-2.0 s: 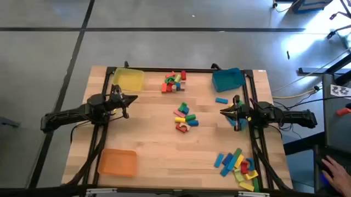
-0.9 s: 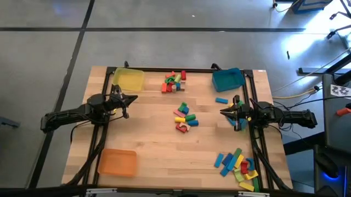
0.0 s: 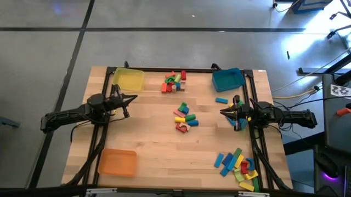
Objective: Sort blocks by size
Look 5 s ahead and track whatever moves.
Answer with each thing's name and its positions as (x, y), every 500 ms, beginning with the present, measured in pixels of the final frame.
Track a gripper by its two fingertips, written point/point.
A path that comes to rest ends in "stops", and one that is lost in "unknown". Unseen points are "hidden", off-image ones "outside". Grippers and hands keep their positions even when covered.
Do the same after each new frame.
blue notched block: (185, 111) (185, 111) (185, 111) (185, 111) (185, 111) (185, 111) (185, 111) (185, 110) (185, 110) (183, 107) (177, 101)
robot's left gripper: (138, 96)/(138, 96) (138, 96)/(138, 96) (138, 99)/(138, 99) (149, 100)/(149, 100) (165, 100)/(165, 100) (179, 102)/(180, 107) (187, 105)/(190, 113) (186, 104)/(190, 111) (186, 105)/(189, 111) (187, 106)/(188, 109) (182, 100)/(184, 104)

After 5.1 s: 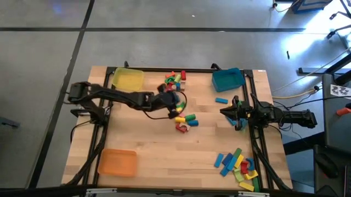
blue notched block: (176, 99) hidden hidden hidden hidden (127, 81) (127, 81) (127, 81) (127, 81) hidden hidden
robot's left gripper: (177, 95)/(178, 99) (150, 77)/(153, 81) (133, 74)/(137, 77) (133, 74)/(139, 78) (167, 88)/(170, 95) (178, 104)/(181, 110) (178, 105)/(181, 110) (179, 106)/(180, 109) (177, 102)/(179, 106) (151, 79)/(154, 83) (130, 79)/(134, 82)

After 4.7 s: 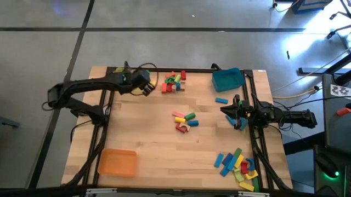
robot's left gripper: (140, 76)/(144, 79) (130, 83)/(133, 85) (128, 83)/(133, 86) (137, 78)/(143, 83) (161, 88)/(164, 95) (171, 98)/(173, 105) (176, 103)/(178, 110) (176, 107)/(178, 114) (173, 98)/(176, 104) (166, 82)/(171, 88) (161, 81)/(166, 85)

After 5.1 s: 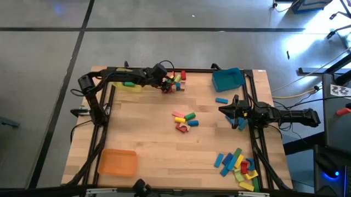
orange-red block: (164, 88) hidden hidden hidden (162, 88) (158, 84) (154, 81) hidden hidden hidden hidden
robot's left gripper: (163, 80)/(167, 84) (161, 83)/(166, 87) (160, 86)/(165, 90) (155, 92)/(159, 97) (156, 94)/(159, 97) (157, 92)/(159, 95) (143, 79)/(146, 82) (132, 80)/(136, 82) (132, 79)/(138, 82) (157, 80)/(161, 85) (168, 89)/(169, 96)

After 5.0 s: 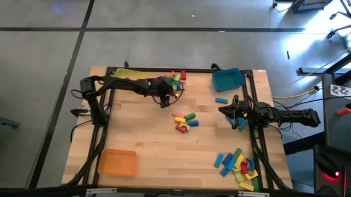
red notched block: hidden (169, 89) hidden hidden hidden hidden (136, 82) stops
robot's left gripper: (168, 89)/(169, 96) (170, 91)/(171, 96) (171, 94)/(171, 94) (166, 94)/(166, 95) (152, 86)/(152, 87) (136, 78)/(137, 79) (134, 78)/(137, 80) (148, 74)/(153, 77) (164, 75)/(168, 79) (165, 77)/(169, 80) (159, 85)/(162, 89)

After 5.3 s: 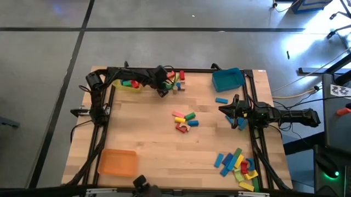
robot's left gripper: (160, 84)/(163, 88) (160, 86)/(162, 89) (150, 75)/(152, 78) (134, 71)/(137, 73) (133, 74)/(137, 76) (150, 75)/(154, 79) (163, 84)/(165, 90) (169, 86)/(169, 91) (169, 89)/(169, 92) (169, 91)/(169, 92) (165, 89)/(165, 90)

